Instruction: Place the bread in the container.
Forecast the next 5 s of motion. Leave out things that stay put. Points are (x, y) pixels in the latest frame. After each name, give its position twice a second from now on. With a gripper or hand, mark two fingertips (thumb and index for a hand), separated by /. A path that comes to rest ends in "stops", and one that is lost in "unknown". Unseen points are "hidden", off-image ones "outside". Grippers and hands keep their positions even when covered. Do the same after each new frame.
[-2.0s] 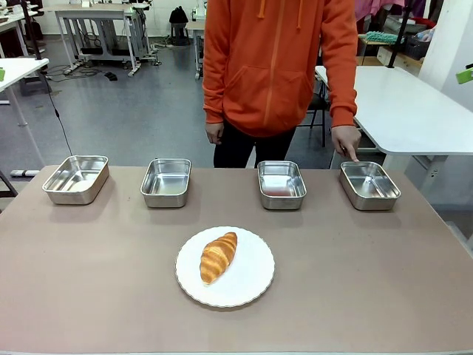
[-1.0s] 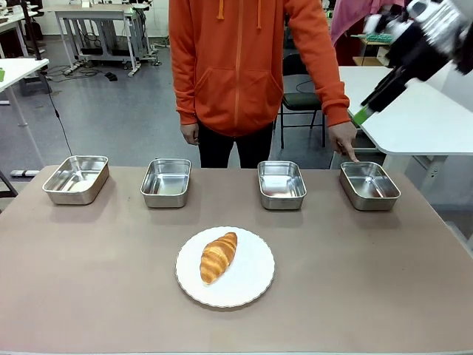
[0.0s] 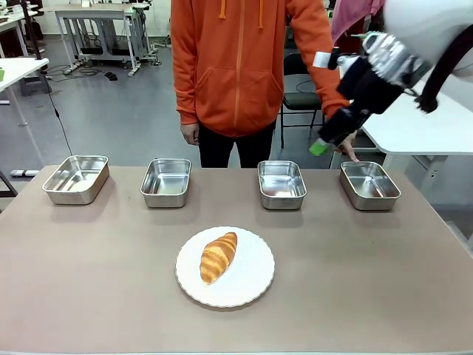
robot's right gripper: (333, 146)/(313, 153) (332, 147)/(310, 153) (329, 147)/(306, 152) (306, 155)/(276, 158) (257, 214)/(216, 209) (230, 241)/(190, 230) (235, 243)/(197, 231) (237, 255)/(202, 241) (236, 261)/(201, 247) (233, 265)/(199, 253) (227, 264)/(206, 257)

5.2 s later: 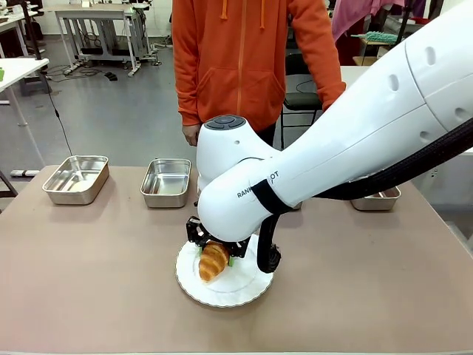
golden croissant: (214, 257) (215, 257) (225, 225) (298, 183) (342, 160) (349, 162) (363, 164) (373, 172) (370, 177) (366, 182) (364, 186)
robot's right gripper: (228, 263)/(207, 256) (228, 263)/(209, 256) (238, 233)/(218, 225) (312, 169)/(288, 167) (346, 165)/(327, 167) (346, 164)/(328, 166) (372, 166)/(356, 167) (372, 174)/(357, 175) (369, 178)/(355, 180) (377, 175)/(356, 178) (380, 173)/(355, 176)

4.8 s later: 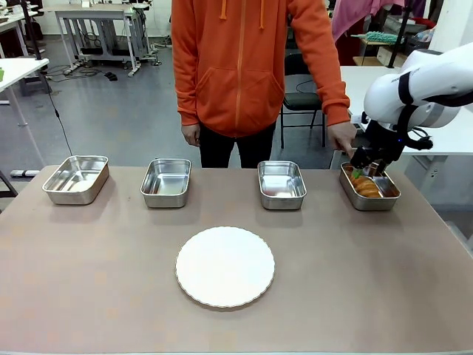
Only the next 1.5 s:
hand on the right: (339, 151)/(355, 161) (339, 151)/(355, 161) (333, 150)/(350, 157) (295, 144)/(305, 148)
robot's right gripper: (380, 173)/(356, 176) (379, 173)/(355, 177) (379, 173)/(355, 177) (390, 174)/(360, 175)

